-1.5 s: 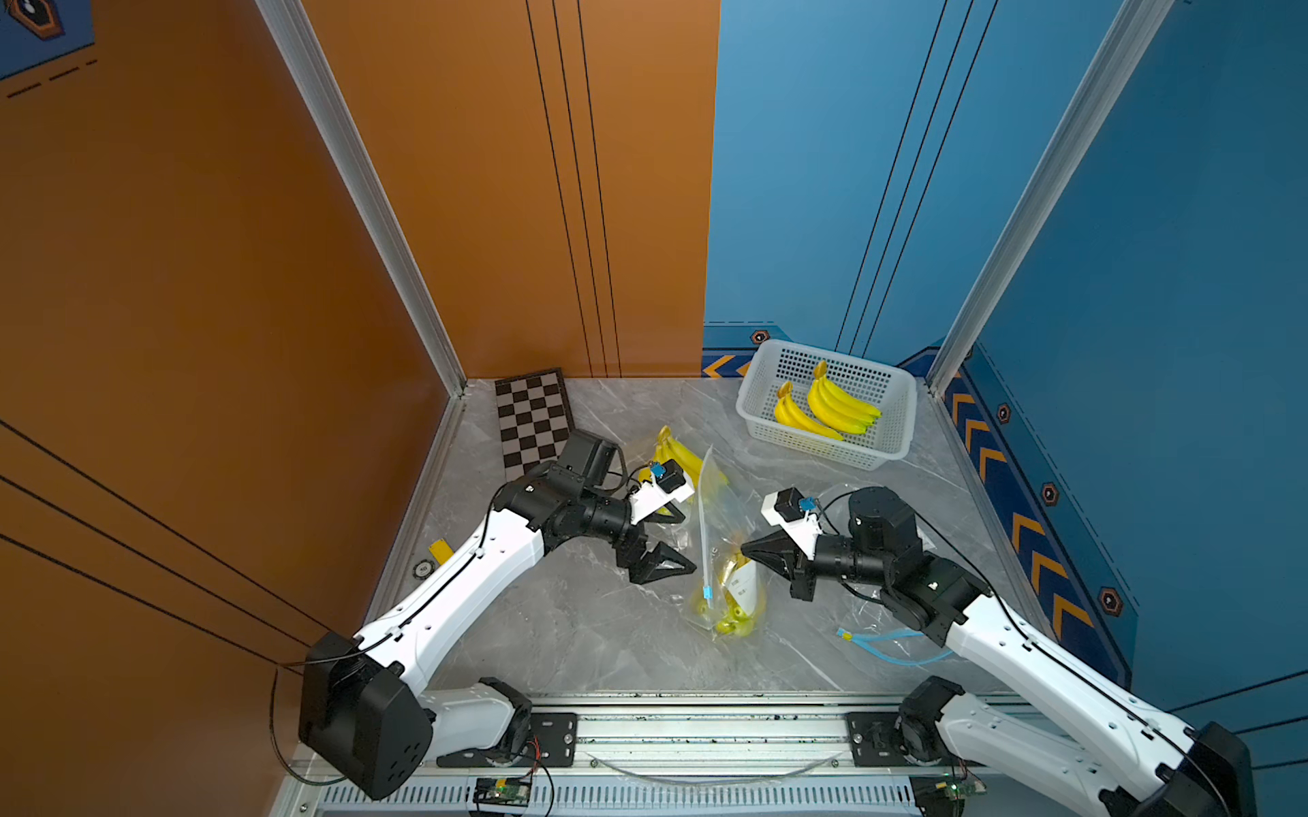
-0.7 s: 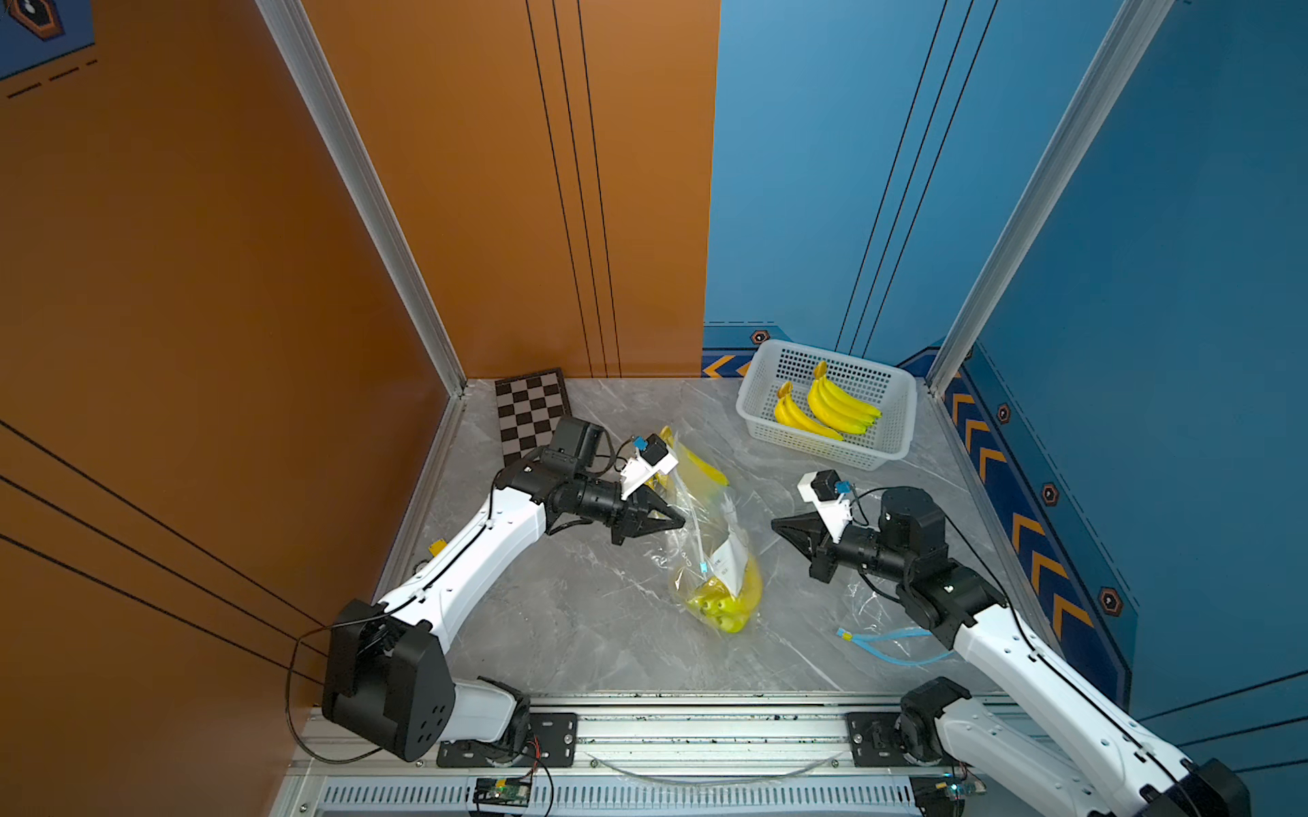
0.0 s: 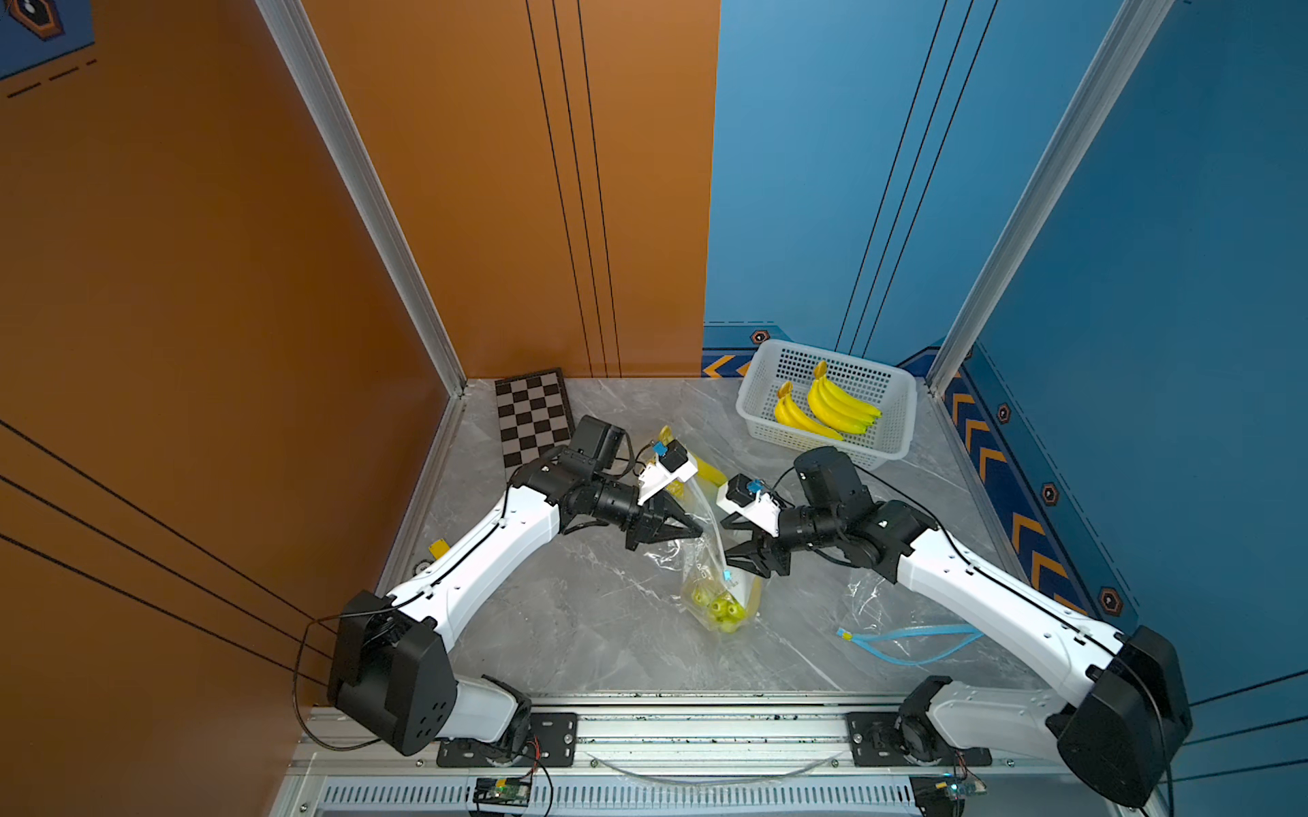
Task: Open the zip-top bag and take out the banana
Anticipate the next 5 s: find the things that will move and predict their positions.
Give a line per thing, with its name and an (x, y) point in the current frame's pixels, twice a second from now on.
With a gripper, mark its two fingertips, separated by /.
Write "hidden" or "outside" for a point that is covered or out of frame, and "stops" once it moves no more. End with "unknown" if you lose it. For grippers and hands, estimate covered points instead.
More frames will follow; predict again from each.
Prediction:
clear zip-top bag: (717, 560) (717, 561) (716, 563) (717, 557) (719, 541) (730, 554) (732, 556) (733, 556) (736, 550) (716, 536) (701, 529)
yellow banana bunch: (726, 596) (723, 597) (721, 598) (724, 593) (734, 580) (734, 584) (734, 584) (735, 582) (740, 589) (727, 578) (720, 567)
single yellow banana: (715, 598) (713, 599) (710, 600) (713, 595) (721, 584) (720, 586) (719, 586) (721, 586) (727, 593) (715, 583) (708, 573)
robot's left gripper: (701, 533)/(701, 534) (696, 516)/(701, 546) (701, 515)/(706, 543) (696, 519)/(696, 520) (686, 513)/(686, 514) (712, 531)/(712, 532) (717, 537)/(717, 538) (717, 537)/(717, 538) (697, 520)/(708, 542) (649, 484)/(682, 483) (672, 505)/(713, 489)
robot's right gripper: (716, 559)/(721, 527) (718, 543)/(719, 542) (722, 549)/(722, 548) (737, 540)/(738, 539) (766, 529)/(773, 519) (751, 466)/(787, 454) (750, 532)/(783, 528) (772, 539)/(773, 538) (767, 517)/(769, 517) (729, 501)/(730, 500) (701, 509)/(702, 509)

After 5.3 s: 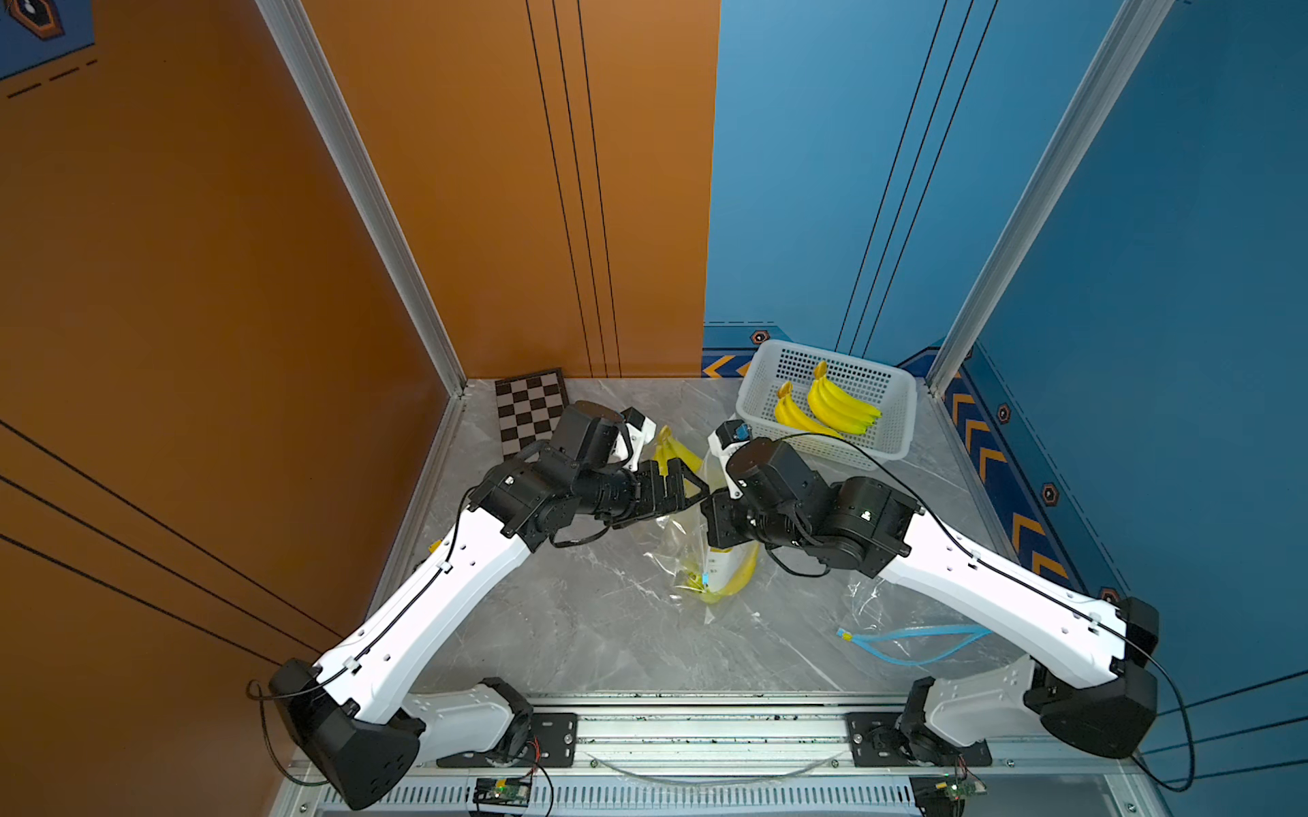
clear zip-top bag: (701, 531) (705, 535) (706, 535) (707, 535) (707, 532) (709, 534) (711, 524) (709, 523) (705, 531) (713, 540) (721, 550)
yellow banana bunch: (723, 568) (723, 570) (724, 570) (725, 570) (726, 570) (726, 568) (709, 541) (699, 535) (697, 549) (698, 556) (702, 564)
single yellow banana: (711, 574) (711, 574) (712, 574) (713, 574) (713, 574) (712, 571) (695, 544) (686, 539) (685, 551) (686, 557) (689, 563)
robot's left gripper: (663, 507)/(708, 493) (659, 517)/(705, 506) (665, 488)/(714, 478) (677, 497)/(723, 489) (671, 496)/(709, 490) (697, 484)/(736, 486) (680, 461)/(681, 461) (712, 476)/(713, 476) (727, 492)/(728, 492) (746, 509)/(747, 509) (739, 508)/(740, 508)
robot's right gripper: (703, 506)/(704, 506) (709, 505)/(710, 504) (711, 506)/(712, 506) (711, 507)/(712, 507) (716, 508)/(717, 508) (720, 509)/(721, 509) (794, 502)/(795, 502) (782, 485)/(794, 486) (730, 510)/(733, 511) (718, 538)/(738, 546) (751, 548)/(752, 549)

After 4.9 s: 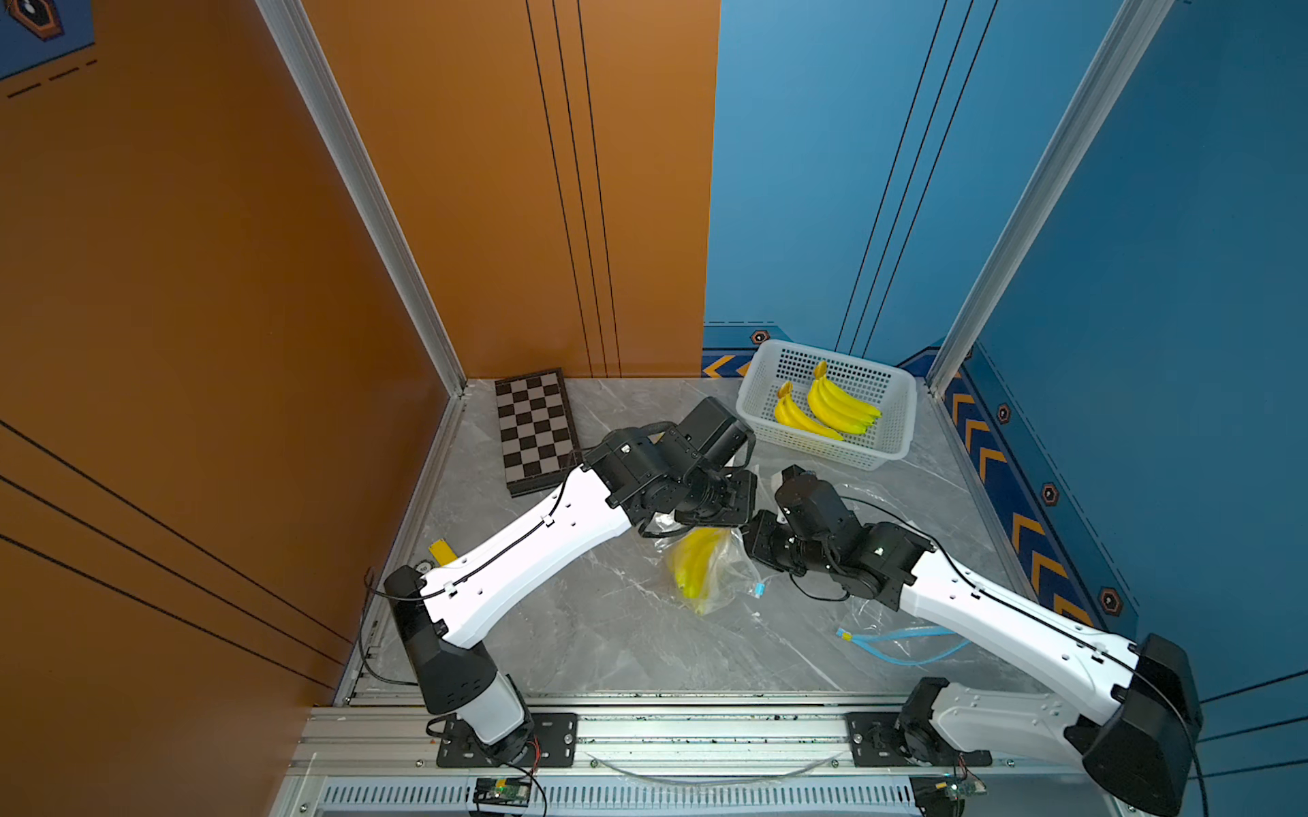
clear zip-top bag: (719, 547) (727, 562) (734, 577) (737, 579) (739, 578) (743, 578) (744, 573) (738, 568) (734, 564) (744, 566) (745, 567)
yellow banana bunch: (699, 562) (716, 574) (732, 586) (736, 585) (736, 581) (737, 578) (736, 570) (725, 560) (714, 551) stops
single yellow banana: (687, 562) (699, 570) (711, 578) (712, 578) (711, 575) (715, 572) (715, 564) (704, 554) stops
robot's left gripper: (745, 510)/(746, 510) (769, 527)/(771, 527) (786, 541)/(787, 541) (707, 497)/(744, 493) (682, 560)/(710, 555) (692, 575)/(707, 571) (705, 559)/(705, 559) (721, 524)/(721, 524) (662, 527)/(690, 511) (655, 594)/(683, 579) (678, 575)/(692, 566)
robot's right gripper: (734, 536)/(742, 540) (823, 563)/(829, 567) (766, 570)/(791, 581) (754, 574)/(780, 588) (758, 570)/(783, 584) (762, 571)/(787, 585) (760, 569)/(793, 589) (739, 560)/(768, 577) (751, 560)/(772, 575) (768, 561)/(789, 578) (770, 567)/(791, 583)

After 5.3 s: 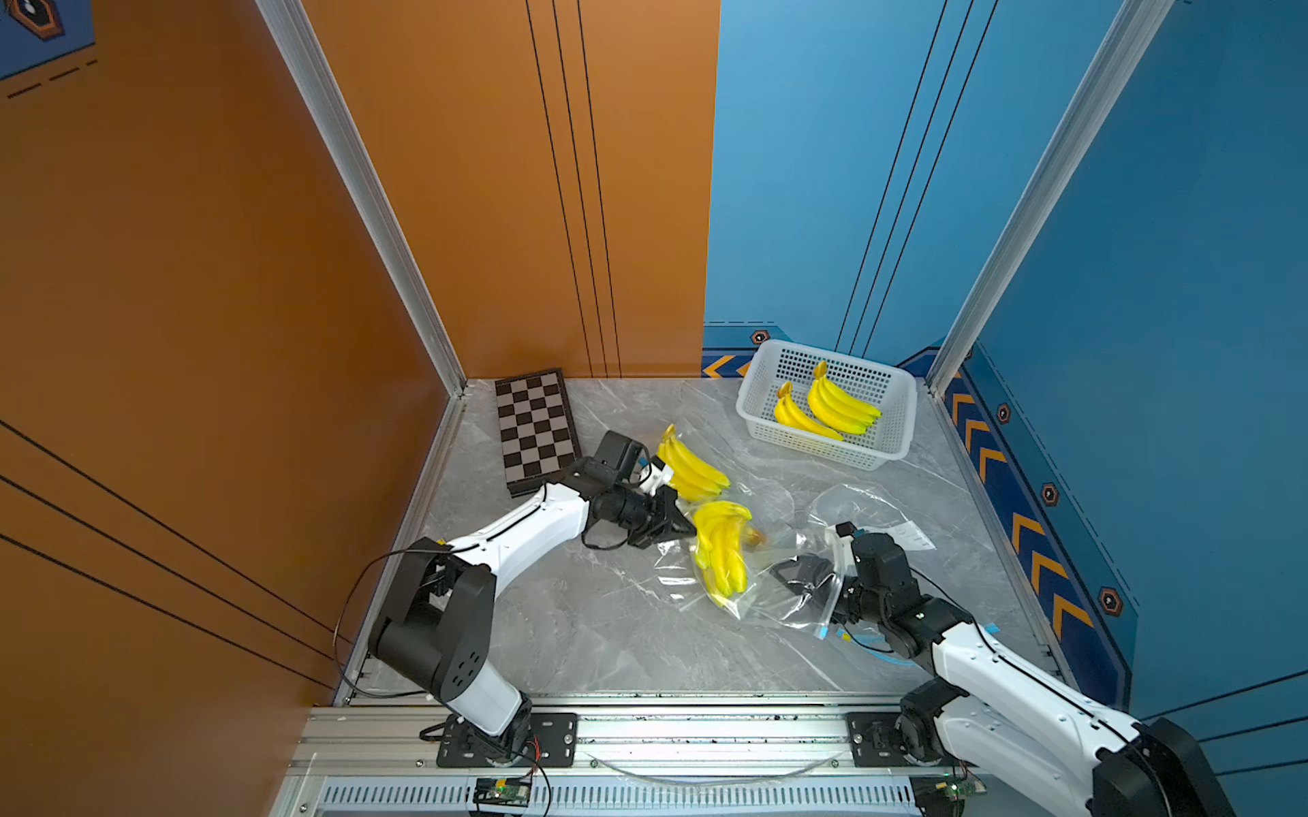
clear zip-top bag: (746, 568) (746, 527) (732, 568) (705, 577) (694, 580) (693, 580) (699, 584) (714, 576) (711, 566) (709, 578) (711, 594)
yellow banana bunch: (721, 545) (730, 517) (720, 576) (705, 585) (698, 585) (691, 580) (707, 580) (747, 595) (778, 612) (809, 527) (842, 425)
single yellow banana: (705, 545) (709, 519) (693, 572) (676, 565) (676, 561) (674, 560) (674, 558) (695, 549) (690, 536) stops
robot's left gripper: (696, 532)/(697, 531) (742, 465)/(743, 465) (677, 559)/(678, 559) (663, 558)/(664, 558) (663, 561)/(663, 560) (661, 569)/(662, 569) (653, 562)/(654, 561) (649, 552)/(650, 551) (640, 536)/(641, 535) (630, 522)/(631, 521) (635, 543)/(636, 543)
robot's right gripper: (772, 570)/(794, 589) (764, 545)/(780, 563) (752, 560)/(773, 577) (726, 587)/(749, 596) (714, 622)/(742, 599) (702, 603)/(724, 584) (720, 591)/(727, 584) (774, 582)/(782, 578) (796, 603)/(802, 601) (834, 587)/(838, 585) (849, 413)/(861, 421)

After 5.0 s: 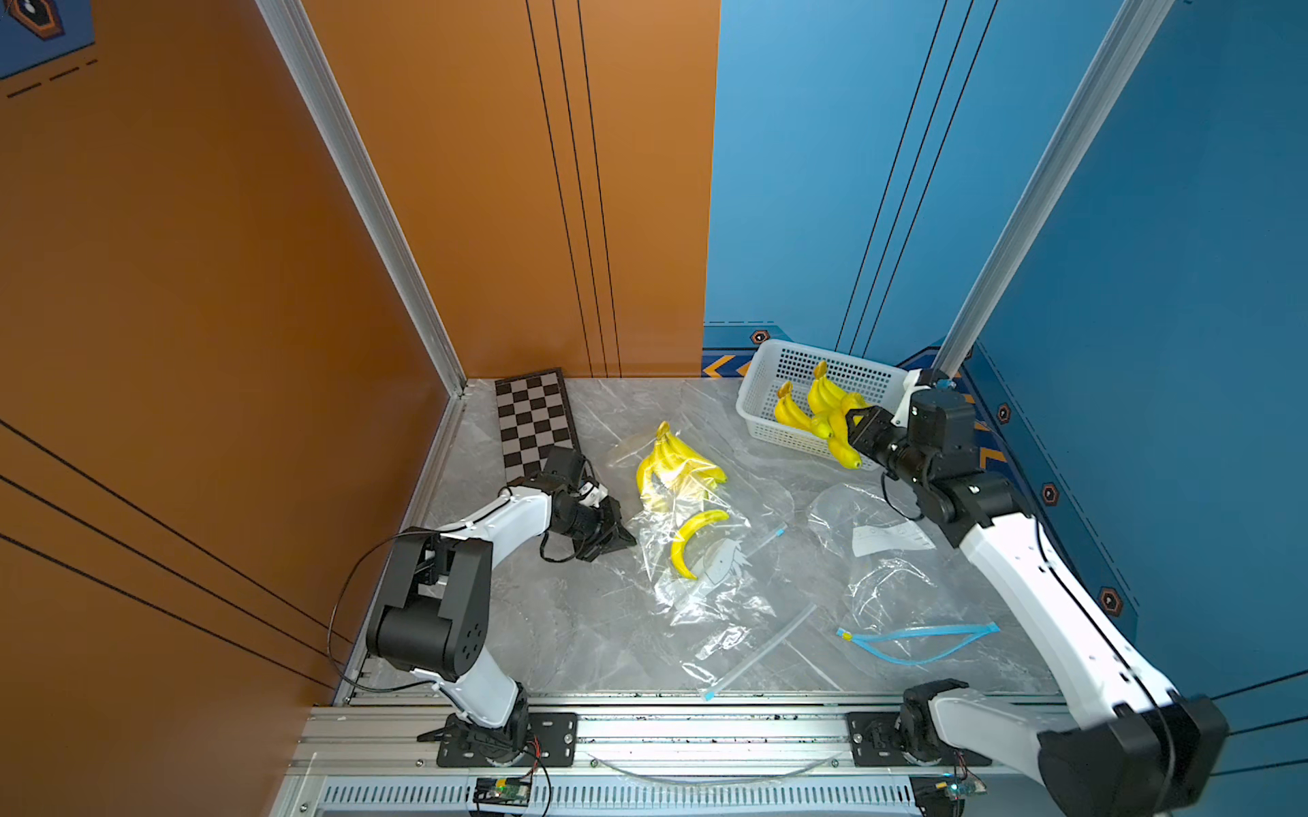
yellow banana bunch: (842, 425) (851, 406) stops
robot's left gripper: (635, 543)/(636, 543) (639, 552)/(640, 551) (640, 558)/(640, 557) (633, 571)/(634, 570) (631, 580)/(631, 580) (630, 583)/(631, 583) (631, 586)/(632, 585) (632, 587)/(632, 587) (631, 592)/(631, 591) stops
robot's right gripper: (849, 413)/(861, 421) (831, 375)/(863, 395) (783, 641)/(796, 637) (783, 688)/(790, 687) (784, 671)/(788, 670) (778, 678)/(781, 677) (783, 686)/(786, 685) (776, 675)/(779, 675) (767, 659)/(776, 658) (769, 651)/(780, 650) (740, 637)/(754, 633)

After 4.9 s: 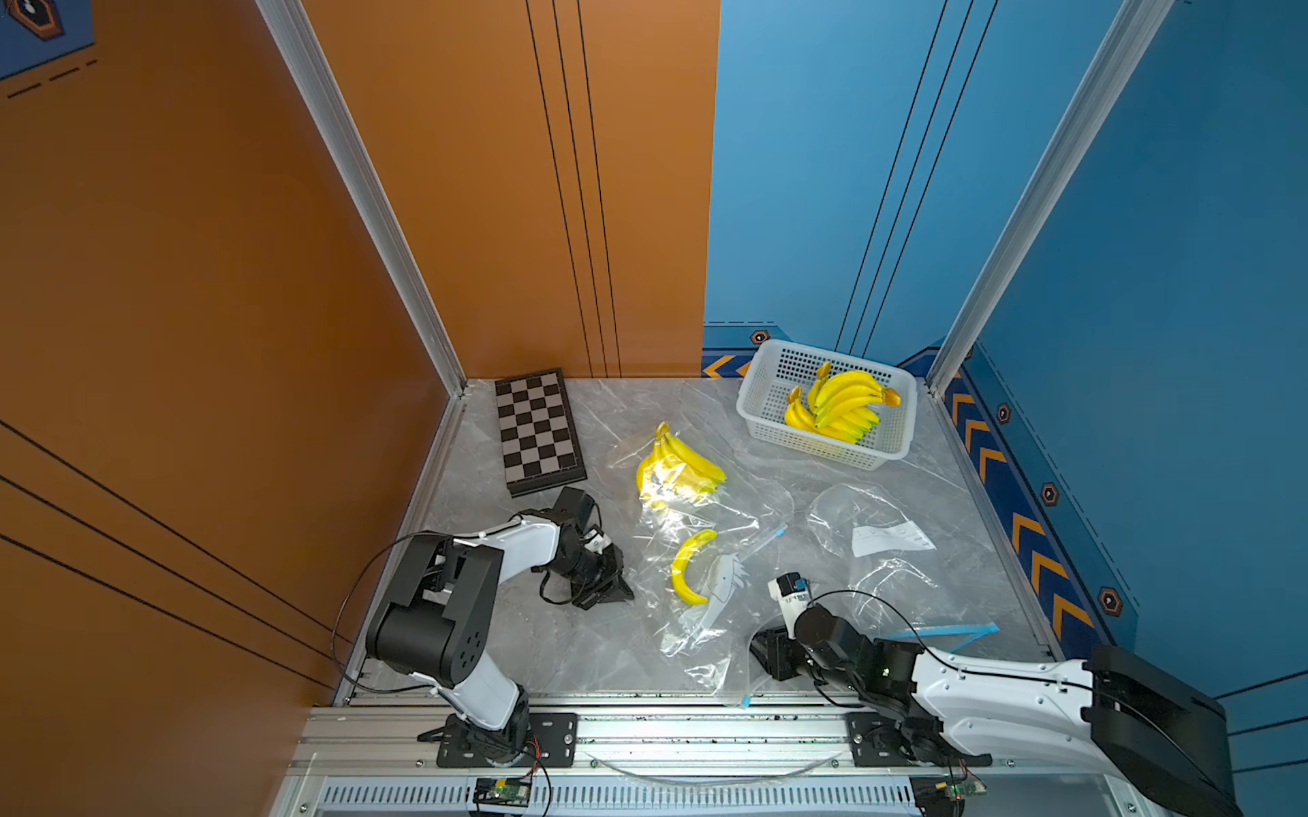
clear zip-top bag: (709, 607) (691, 603) (681, 583) (663, 576) (645, 572) (638, 574) (634, 572) (625, 554) (618, 539) (624, 542) (609, 543)
single yellow banana: (687, 564) (683, 566) (673, 547) (655, 531) (632, 512) (612, 509) (609, 507) (595, 496) hidden hidden hidden
robot's left gripper: (632, 598)/(633, 597) (634, 600)/(634, 599) (611, 591)/(637, 574) (597, 568)/(632, 550) (620, 601)/(657, 592) (620, 627)/(661, 628) (627, 610)/(646, 615) (658, 582)/(660, 582) (674, 566)/(675, 566) (665, 569)/(666, 569) (655, 548)/(656, 548)
robot's right gripper: (745, 641)/(758, 638) (713, 629)/(735, 615) (686, 604)/(710, 582) (678, 598)/(703, 577) (668, 585)/(692, 568) (665, 586)/(689, 571) (664, 594)/(687, 580) (649, 594)/(669, 580) (634, 578)/(657, 560) (655, 527)/(657, 527) (617, 561)/(618, 561)

